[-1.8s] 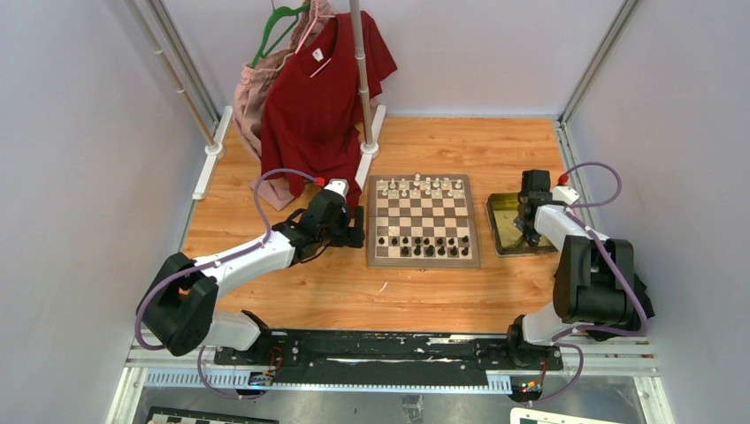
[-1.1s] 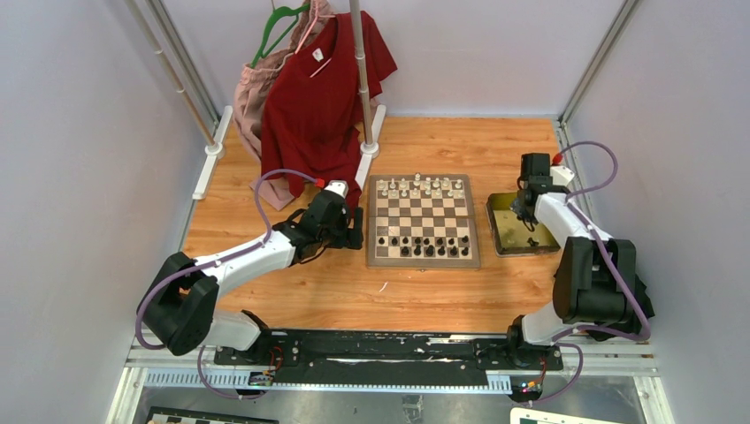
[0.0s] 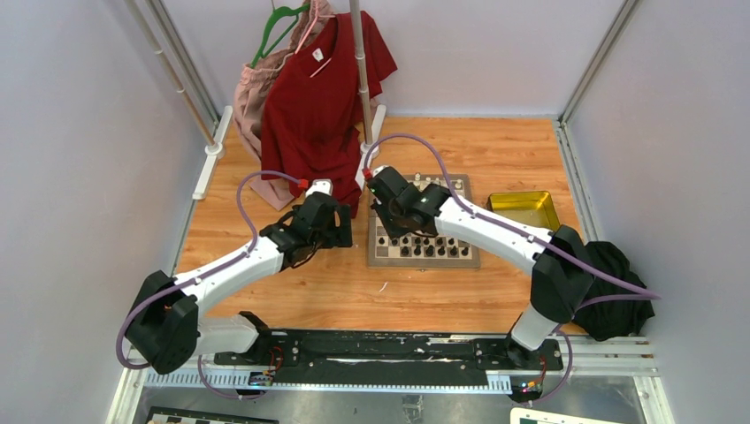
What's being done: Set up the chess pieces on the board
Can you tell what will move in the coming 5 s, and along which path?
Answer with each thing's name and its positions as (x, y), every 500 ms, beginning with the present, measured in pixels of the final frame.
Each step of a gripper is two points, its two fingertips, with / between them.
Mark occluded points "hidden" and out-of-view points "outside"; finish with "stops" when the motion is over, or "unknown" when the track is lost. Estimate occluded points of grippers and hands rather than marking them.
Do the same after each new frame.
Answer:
robot's left gripper: (318, 234)/(349, 234) (316, 237)/(347, 237) (315, 240)/(347, 239) (314, 242)/(346, 241) (314, 244)/(345, 243) (314, 243)/(346, 242) (315, 240)/(347, 239) (322, 232)/(354, 233) (319, 237)/(350, 242) (314, 249)/(346, 256) (314, 252)/(346, 260)
robot's right gripper: (392, 230)/(392, 230) (397, 246)/(397, 246) (392, 244)/(392, 244) (392, 246)/(392, 246) (393, 248)/(393, 248) (390, 251)/(395, 247) (387, 238)/(393, 234) (466, 189)/(475, 189) (514, 227)/(524, 231) (521, 237)/(530, 242) (517, 242)/(521, 245)

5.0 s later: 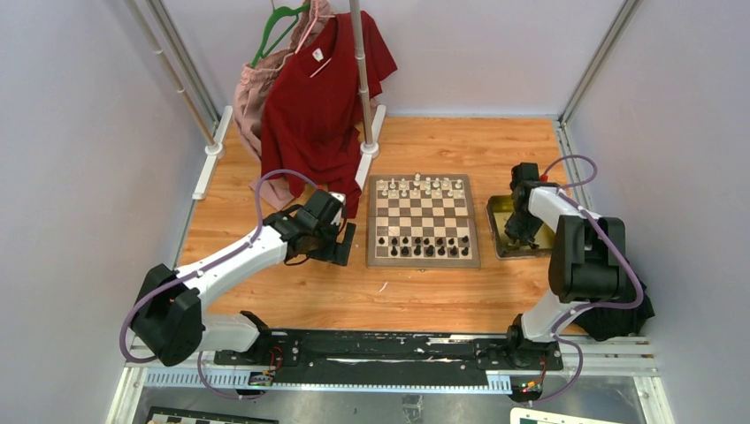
gold metal tin: (524, 225) (524, 225) (524, 225) (524, 225) (520, 220) (514, 207) (511, 193) (515, 182) (523, 180) (522, 186) (523, 171)
black chess piece: (533, 245) (533, 245) (533, 245) (534, 244) (530, 239) (517, 229) (505, 215) (511, 207) (522, 202) (527, 205) (535, 182)
robot's right gripper: (517, 242)/(521, 245) (517, 218)/(517, 218) (522, 202)/(530, 206) (561, 201)/(571, 207) (544, 203)/(556, 208) (548, 201)/(550, 202) (552, 200)/(552, 200) (550, 206)/(550, 206) (552, 213)/(552, 213) (556, 212)/(556, 212) (563, 183)/(563, 183)

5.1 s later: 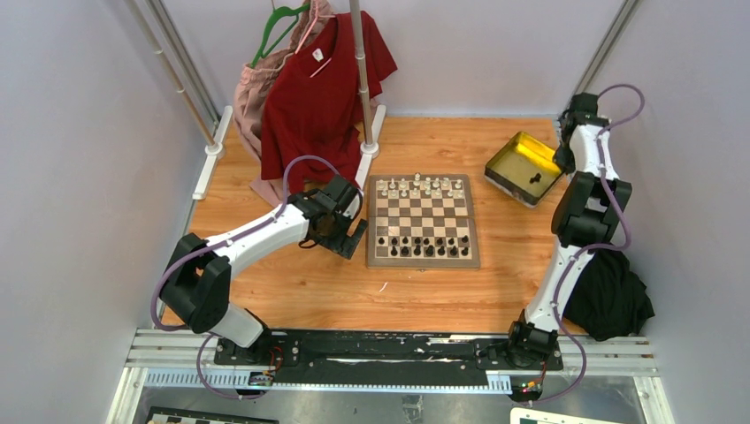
gold metal tin: (524, 169) (527, 180) (514, 188) (506, 196) (509, 200) (518, 201) (526, 201) (531, 200) stops
robot's right gripper: (567, 174)/(567, 174) (572, 180)/(572, 180) (555, 193)/(555, 193) (546, 203)/(546, 203) (547, 215)/(547, 215) (558, 214)/(558, 214) (569, 213)/(569, 213) (575, 209)/(575, 209) (570, 201)/(583, 207) (551, 165)/(564, 166) (547, 176)/(560, 176)

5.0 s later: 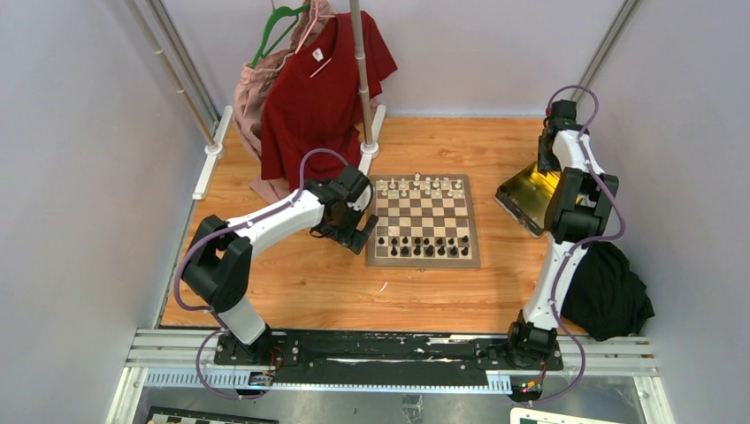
gold metal tin: (536, 197) (527, 179) stops
black chess piece: hidden (512, 159) (516, 159) (515, 160) (514, 160) (514, 160) (514, 160) (514, 162) (513, 164) hidden (501, 148)
robot's left gripper: (329, 237)/(358, 252) (329, 237)/(358, 251) (330, 237)/(358, 252) (330, 237)/(358, 252) (327, 238)/(355, 253) (327, 238)/(355, 253) (326, 239)/(355, 254) (327, 239)/(355, 254) (326, 239)/(355, 254) (327, 229)/(356, 244) (331, 220)/(360, 235)
robot's right gripper: (548, 176)/(561, 176) (560, 179)/(560, 179) (554, 184)/(564, 186) (532, 146)/(539, 148) (511, 157)/(515, 158) (512, 154)/(516, 156) (511, 158)/(516, 160) (512, 161)/(516, 163) (514, 163)/(514, 163) (515, 155)/(515, 155) (500, 149)/(500, 149)

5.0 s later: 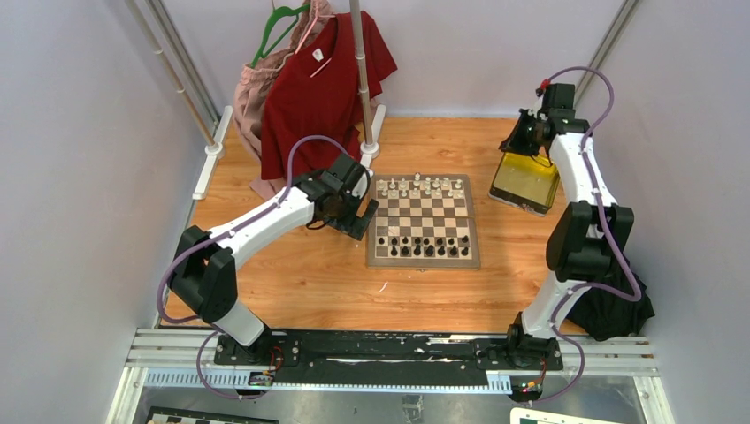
black chess piece: (502, 148) (463, 181) (432, 209) (427, 211) (437, 223) (442, 229) stops
robot's right gripper: (501, 149)/(501, 149) (452, 175)/(452, 175) (427, 214)/(427, 214) (424, 211)/(424, 211) (435, 225)/(435, 225) (440, 226)/(441, 231) (441, 219)/(444, 227) (446, 210)/(450, 217) (443, 212)/(448, 213) (448, 227)/(454, 226) (444, 228)/(451, 226)

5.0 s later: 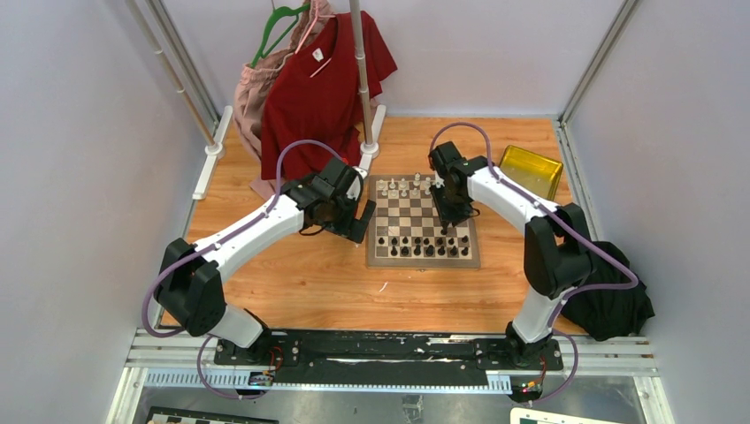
black chess piece: (444, 231) (444, 231) (439, 226) (409, 221) (391, 238) (382, 245) (380, 247) stops
robot's left gripper: (332, 226)/(363, 238) (332, 226)/(363, 238) (322, 220)/(354, 232) (298, 199)/(335, 208) (288, 200)/(326, 207) (288, 204)/(326, 211) (288, 205)/(326, 211) (289, 207)/(326, 214) (290, 209)/(327, 215) (292, 192)/(330, 198) (301, 178)/(339, 185)
robot's right gripper: (444, 227)/(452, 225) (443, 229)/(448, 227) (440, 223)/(440, 223) (408, 219)/(408, 219) (390, 238)/(390, 238) (384, 243)/(384, 243) (380, 244)/(380, 244) (382, 250)/(382, 250) (379, 253)/(385, 246) (375, 220)/(382, 214) (450, 170)/(459, 167)

